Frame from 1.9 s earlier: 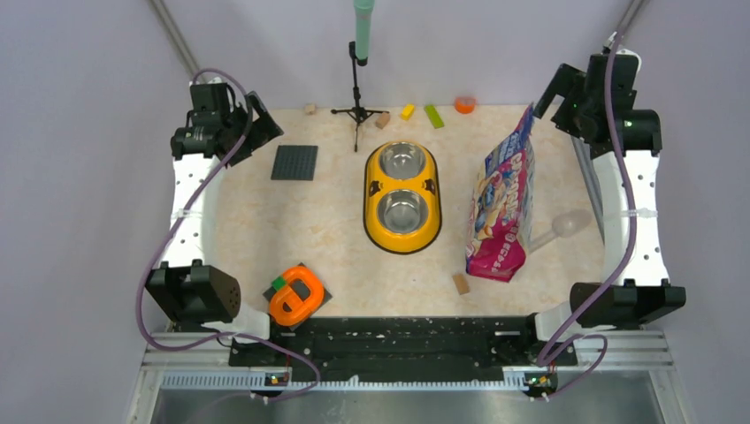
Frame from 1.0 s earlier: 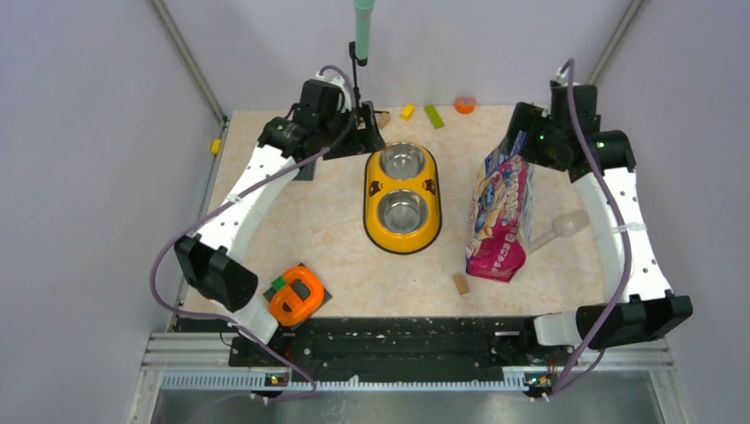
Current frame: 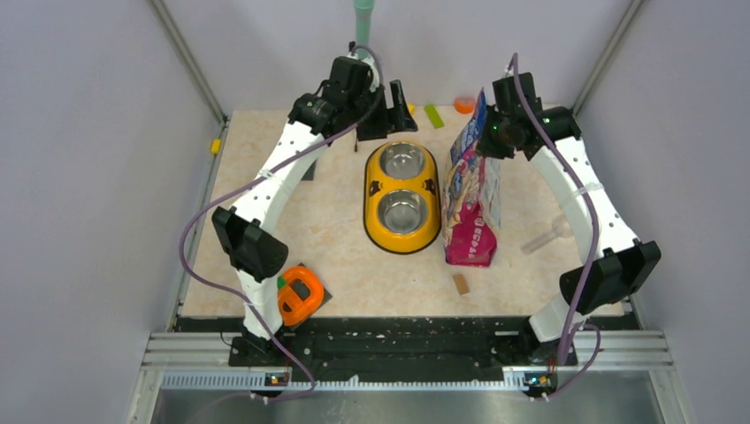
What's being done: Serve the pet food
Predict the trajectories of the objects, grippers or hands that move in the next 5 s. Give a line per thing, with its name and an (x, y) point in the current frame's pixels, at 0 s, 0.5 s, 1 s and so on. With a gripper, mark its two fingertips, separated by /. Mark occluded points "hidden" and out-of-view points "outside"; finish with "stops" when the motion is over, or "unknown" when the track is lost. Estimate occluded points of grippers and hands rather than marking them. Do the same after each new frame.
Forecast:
left gripper: (417, 129)/(398, 81) (445, 130)/(421, 78) (467, 146)/(447, 95) (468, 157)/(449, 106) (476, 150)/(451, 98) (481, 147)/(452, 97) (485, 146)/(453, 96) (486, 145)/(455, 96) (484, 147)/(449, 96) (453, 152)/(434, 111) (473, 148)/(448, 101)
right gripper: (477, 149)/(484, 156) (490, 111)/(510, 124) (484, 141)/(505, 151) (482, 152)/(500, 161) (486, 149)/(504, 160) (486, 148)/(501, 159) (486, 147)/(494, 155) stops

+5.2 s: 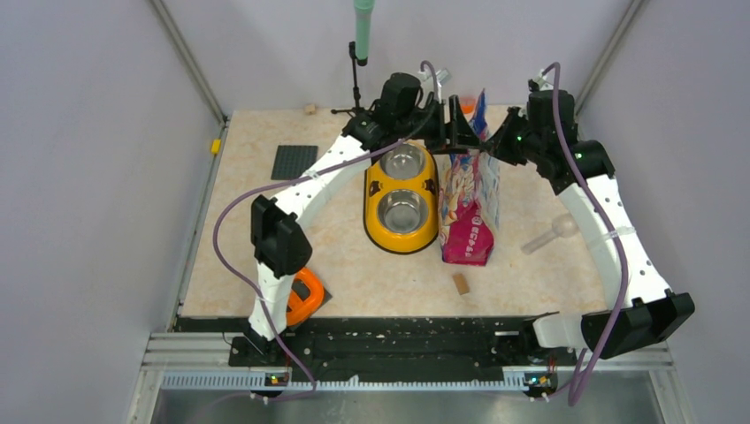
left gripper: (484, 146)/(456, 96) (484, 150)/(459, 103) (485, 153)/(460, 105) (481, 156)/(457, 108) (471, 157)/(449, 111) (464, 156)/(443, 110) (463, 155)/(442, 109) (461, 153)/(439, 108) (461, 153)/(440, 108) (469, 148)/(444, 101) (480, 138)/(449, 90)

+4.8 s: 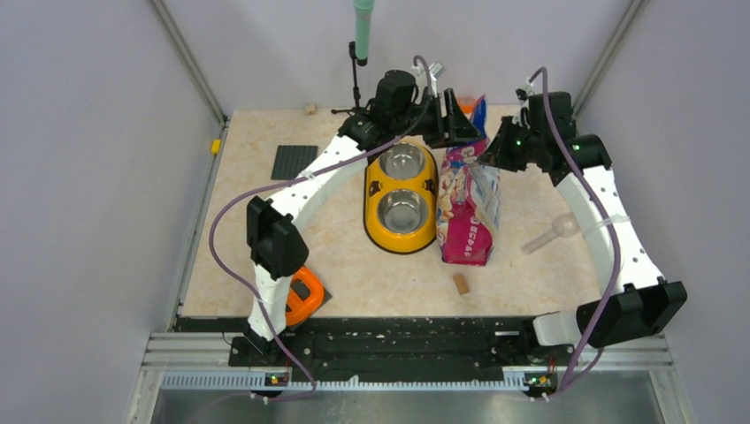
left gripper: (482, 137)/(450, 89) (477, 141)/(447, 92) (473, 144)/(445, 94) (474, 147)/(446, 97) (477, 150)/(448, 99) (472, 151)/(445, 100) (470, 150)/(444, 100) (472, 140)/(443, 92) (476, 133)/(445, 87) (478, 136)/(448, 90) (479, 141)/(452, 94)
right gripper: (477, 160)/(484, 164) (475, 154)/(484, 161) (474, 148)/(484, 158) stops

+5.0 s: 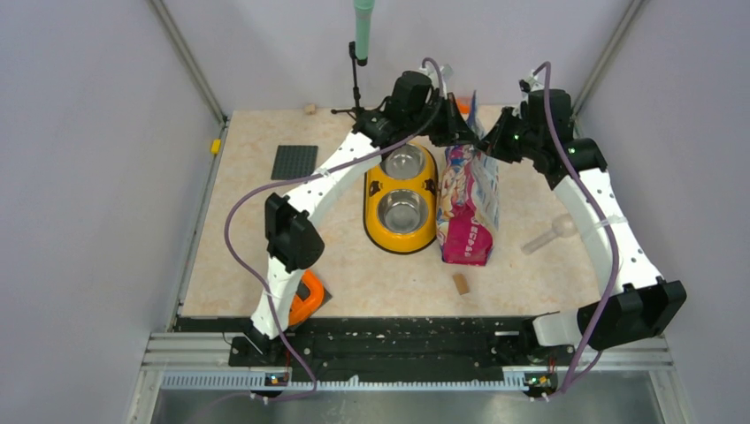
pink pet food bag: (468, 192) (468, 190) (468, 190) (469, 190) (471, 189) (471, 189) (471, 188) (471, 186) (475, 181) (480, 177) (482, 176)
left gripper: (479, 141)/(452, 94) (473, 142)/(453, 96) (471, 145)/(453, 100) (455, 147)/(441, 104) (432, 127)/(409, 81) (452, 134)/(429, 84) (470, 154)/(458, 109) (457, 159)/(451, 138) (454, 157)/(446, 134) (452, 154)/(441, 128) (458, 149)/(446, 104)
right gripper: (476, 145)/(483, 152) (472, 147)/(479, 154) (474, 149)/(481, 156) (482, 150)/(489, 157) (489, 143)/(503, 153) (484, 151)/(505, 156) (490, 161)/(504, 165) (496, 160)/(503, 164) (498, 153)/(505, 158) (501, 148)/(508, 152) (504, 147)/(512, 152)

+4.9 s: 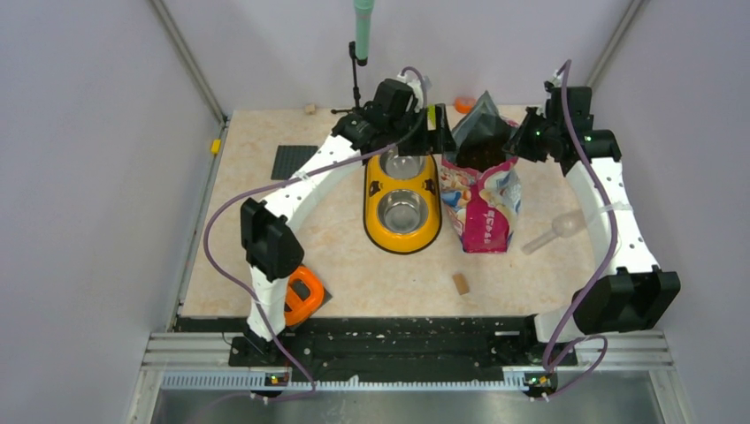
pink pet food bag: (482, 176) (485, 176) (485, 176) (486, 173) (492, 169) (496, 167) (497, 167) (502, 166) stops
left gripper: (456, 149)/(443, 104) (472, 152)/(464, 105) (471, 157)/(466, 128) (471, 154)/(466, 135) (475, 145)/(466, 126) (477, 144)/(466, 125) (471, 143)/(460, 120) (470, 134)/(452, 93) (458, 122)/(431, 77) (447, 130)/(423, 85) (433, 122)/(406, 77)
right gripper: (504, 149)/(511, 153) (502, 135)/(518, 145) (509, 141)/(518, 149) (515, 140)/(521, 147) (519, 135)/(525, 141) (519, 130)/(527, 137) (528, 122)/(548, 134) (546, 200)/(561, 219) (532, 222)/(554, 249) (533, 228)/(551, 250) (538, 220)/(547, 232)

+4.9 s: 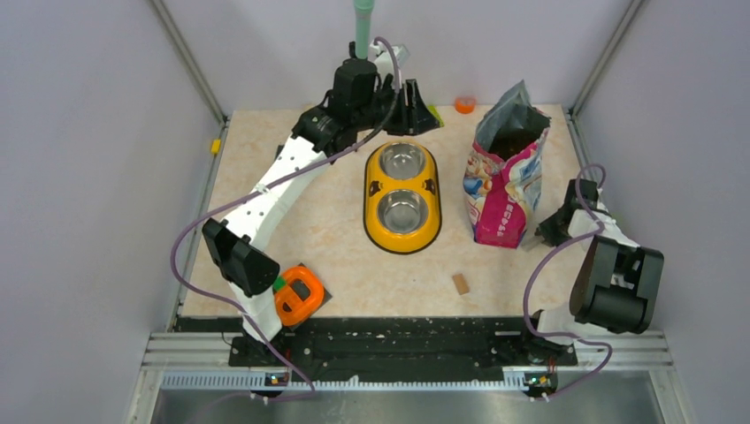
clear plastic scoop: (561, 228) (585, 125) (475, 73) (406, 76) (396, 76) (394, 77) (375, 94) (337, 126) (323, 147) (331, 153) (334, 152)
left gripper: (439, 124)/(414, 80) (395, 105)/(358, 61) (385, 119)/(337, 74) (388, 147)/(337, 104) (393, 149)/(340, 106) (398, 146)/(347, 106) (383, 159)/(342, 120) (350, 183)/(331, 159) (340, 195)/(328, 190) (347, 193)/(326, 194) (354, 190)/(321, 195)
right gripper: (536, 232)/(545, 242) (551, 149)/(560, 164) (454, 115)/(463, 125) (392, 121)/(401, 127) (384, 121)/(392, 128) (383, 121)/(391, 128) (403, 124)/(419, 138) (433, 130)/(455, 150) (444, 138)/(462, 157) (445, 144)/(462, 162) (447, 148)/(464, 165)

